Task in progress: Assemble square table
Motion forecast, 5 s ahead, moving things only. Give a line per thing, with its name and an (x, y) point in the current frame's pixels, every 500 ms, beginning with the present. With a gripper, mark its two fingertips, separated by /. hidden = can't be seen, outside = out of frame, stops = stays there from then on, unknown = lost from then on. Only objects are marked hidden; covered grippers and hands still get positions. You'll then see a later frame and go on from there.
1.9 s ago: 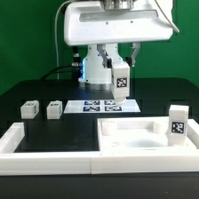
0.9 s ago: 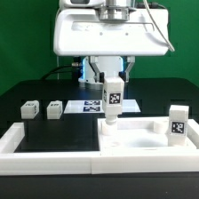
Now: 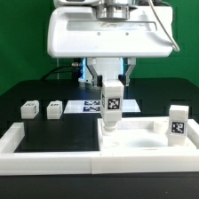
white tagged table leg: (112, 104) (110, 104) (112, 111) (114, 118) (115, 122) (114, 122) (107, 123) (107, 125) stops
white square tabletop: (145, 137) (145, 137) (145, 137) (145, 137) (145, 137) (145, 137) (140, 137) (133, 135) stops
white tagged table leg: (178, 126) (178, 126) (178, 126) (177, 126) (177, 127) (177, 127) (171, 126) (168, 124) stops
gripper: (101, 85)/(118, 85) (99, 85)/(117, 85) (102, 96)/(119, 95) (105, 102)/(122, 102) (105, 103)/(122, 103) (104, 104)/(122, 103) (97, 106)/(114, 106) (99, 110)/(116, 110) (96, 110)/(118, 110) (88, 110)/(125, 111) (79, 108)/(117, 109)

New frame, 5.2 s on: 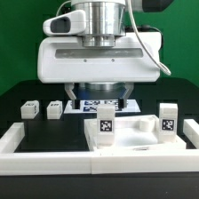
white tagged table leg: (106, 125) (106, 125) (106, 125) (106, 125) (105, 125) (108, 125) (114, 125) (118, 125) (120, 126) stops
white square tabletop: (131, 135) (131, 135) (131, 135) (131, 135) (131, 135) (134, 135) (138, 134) (140, 134) stops
white tagged table leg: (168, 123) (168, 123) (168, 123) (168, 123) (168, 123) (171, 123) (177, 122) (179, 121) stops
gripper: (79, 108)/(117, 108) (81, 110)/(118, 110) (89, 112)/(121, 112) (97, 112)/(114, 112) (98, 111)/(114, 112) (105, 111)/(118, 113) (114, 111)/(121, 113) (122, 111)/(124, 114) (121, 110)/(126, 115) (111, 111)/(133, 115) (104, 113)/(137, 115)

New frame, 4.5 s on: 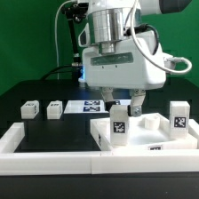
white tagged table leg: (120, 126) (120, 126) (120, 126) (119, 126) (118, 125) (118, 125) (122, 125) (127, 125) stops
gripper: (111, 111)/(133, 115) (104, 113)/(137, 115) (99, 116)/(137, 116) (102, 116)/(133, 116) (109, 116)/(126, 116) (111, 116)/(126, 117) (117, 115)/(128, 118) (126, 115)/(130, 118) (130, 115)/(129, 119) (120, 114)/(130, 121) (114, 114)/(139, 119)

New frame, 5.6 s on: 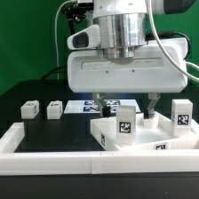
gripper: (109, 116)/(145, 118) (106, 117)/(143, 117) (116, 117)/(133, 117) (116, 117)/(132, 118) (118, 116)/(130, 118) (123, 115)/(127, 119) (125, 115)/(125, 119) (123, 113)/(125, 122) (113, 113)/(131, 121) (109, 114)/(138, 119) (106, 116)/(141, 118)

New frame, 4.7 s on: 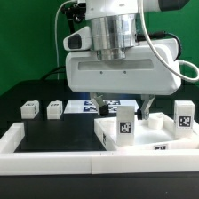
white square tabletop: (144, 133) (144, 133) (144, 133) (144, 133) (144, 133) (154, 136) stops
white tagged table leg: (184, 120) (184, 120) (184, 120) (184, 120) (184, 120) (190, 124) (190, 123) (190, 125) stops
gripper: (107, 115)/(139, 118) (105, 117)/(142, 117) (109, 118)/(138, 116) (115, 117)/(132, 117) (116, 117)/(132, 117) (119, 116)/(131, 119) (123, 116)/(129, 119) (129, 116)/(129, 120) (125, 114)/(128, 122) (122, 114)/(132, 122) (122, 114)/(132, 122)

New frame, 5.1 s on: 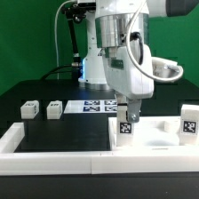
white tagged table leg: (125, 126) (121, 123) (121, 123) (121, 123) (121, 123) (121, 123) (121, 123) (121, 123) (121, 123) (122, 123) (124, 124)
white square tabletop: (155, 136) (150, 132) (150, 132) (150, 132) (150, 132) (150, 132) (150, 132) (150, 132) (150, 132) (150, 132) (147, 132)
white tagged table leg: (190, 125) (183, 122) (183, 122) (183, 122) (183, 122) (183, 122) (183, 122) (183, 122) (184, 122) (184, 122) (184, 120)
gripper: (123, 113)/(132, 120) (128, 95)/(134, 98) (128, 96)/(134, 99) (132, 99)/(136, 104) (140, 106)/(145, 112) (138, 106)/(144, 112) (140, 112)/(143, 119) (138, 117)/(141, 126) (138, 122)/(139, 125) stops

